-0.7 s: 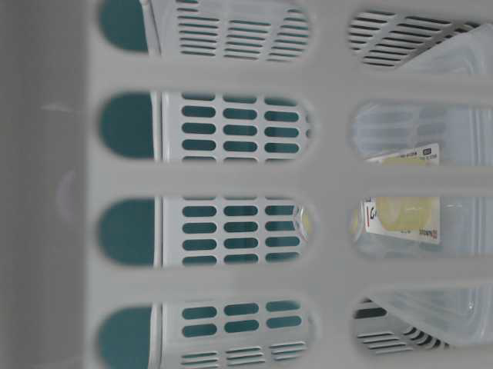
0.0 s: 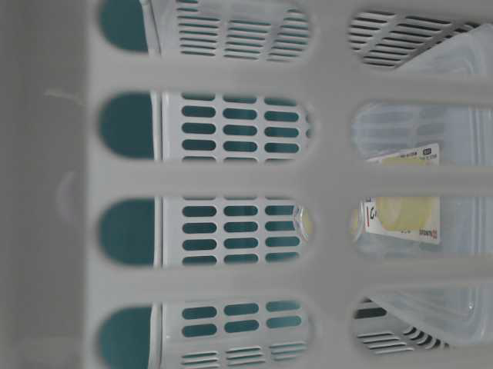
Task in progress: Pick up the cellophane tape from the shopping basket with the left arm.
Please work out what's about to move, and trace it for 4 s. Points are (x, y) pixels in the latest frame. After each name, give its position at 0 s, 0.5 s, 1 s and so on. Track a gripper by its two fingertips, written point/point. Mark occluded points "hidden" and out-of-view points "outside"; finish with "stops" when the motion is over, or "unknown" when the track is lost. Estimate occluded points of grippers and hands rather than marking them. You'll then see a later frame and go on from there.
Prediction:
yellow cellophane tape roll: (405, 194) (405, 194) (405, 194) (406, 194) (407, 193) (408, 193) (278, 189) (112, 185) (111, 189)
black robot gripper: outside outside (339, 201)/(314, 194) (360, 200)/(333, 193) (396, 199)/(367, 191) (431, 197)/(400, 189) outside outside outside

